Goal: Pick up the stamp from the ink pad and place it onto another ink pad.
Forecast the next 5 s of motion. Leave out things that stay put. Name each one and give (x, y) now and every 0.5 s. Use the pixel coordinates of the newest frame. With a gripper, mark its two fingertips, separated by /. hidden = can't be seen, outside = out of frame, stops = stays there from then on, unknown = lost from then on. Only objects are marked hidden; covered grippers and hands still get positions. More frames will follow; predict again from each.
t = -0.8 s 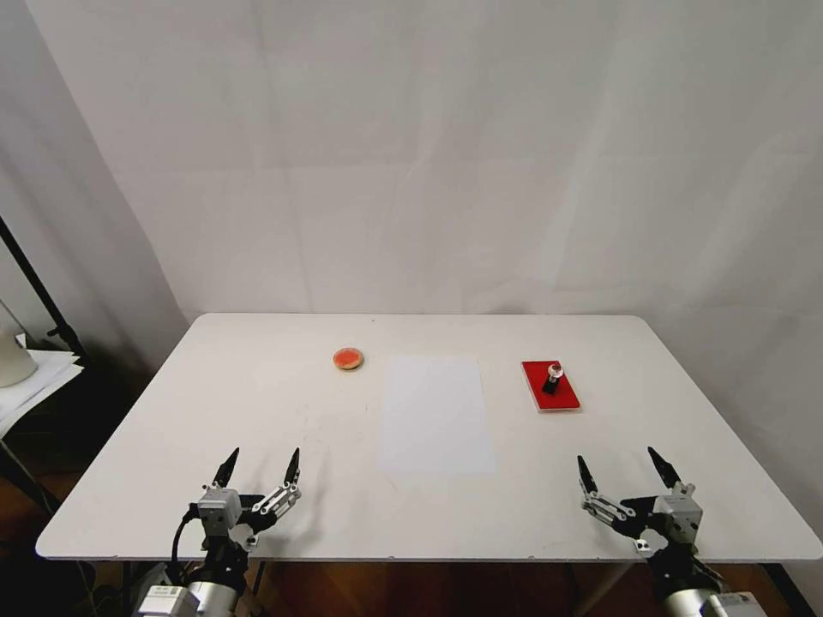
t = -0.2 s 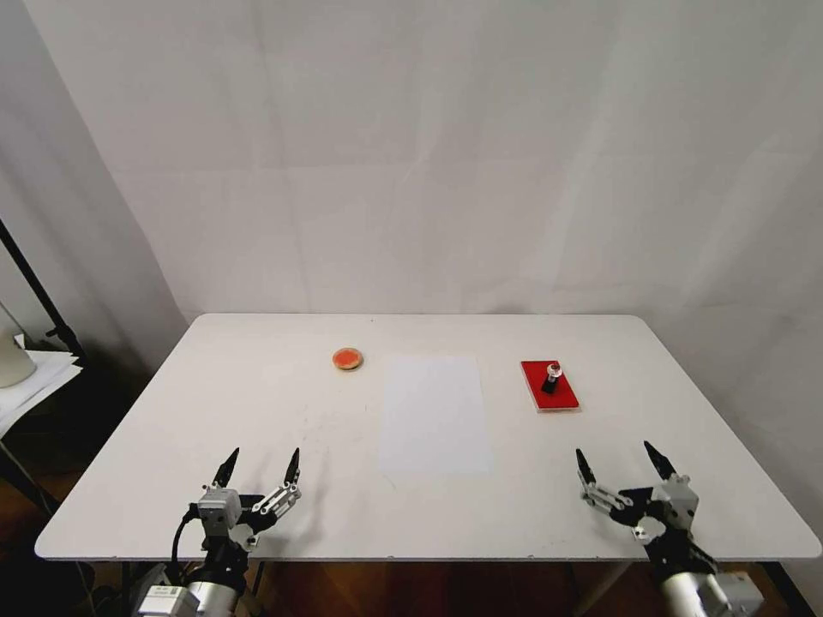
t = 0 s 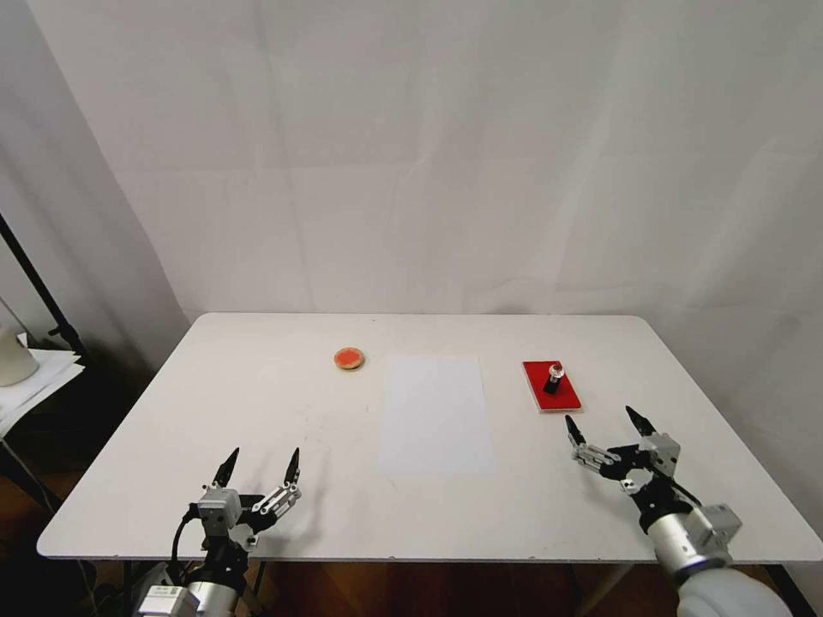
black and silver stamp: (553, 378) (553, 378) (553, 378) (548, 365) (542, 352) (465, 365) (430, 347) (381, 331) (350, 339) (341, 346) (342, 350)
robot's right gripper: (629, 405)/(571, 413) (586, 367)/(539, 375) (577, 367)/(540, 370) (562, 368)/(549, 370) (554, 354)/(550, 354) (450, 352)/(447, 354) (445, 371)/(441, 374) (376, 318)/(372, 320) (346, 332)/(342, 334) (338, 341)/(335, 343) (343, 338)/(331, 345)

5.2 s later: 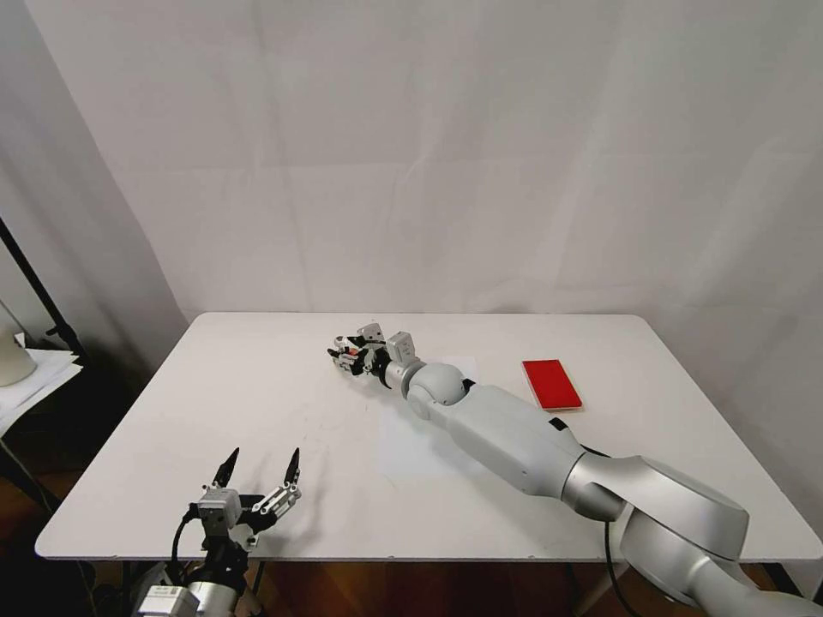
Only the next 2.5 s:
robot's right gripper: (348, 335)/(329, 346) (358, 332)/(323, 364) (472, 302)/(431, 337) (612, 387)/(552, 400) (650, 447)/(581, 451) (645, 452)/(577, 456)

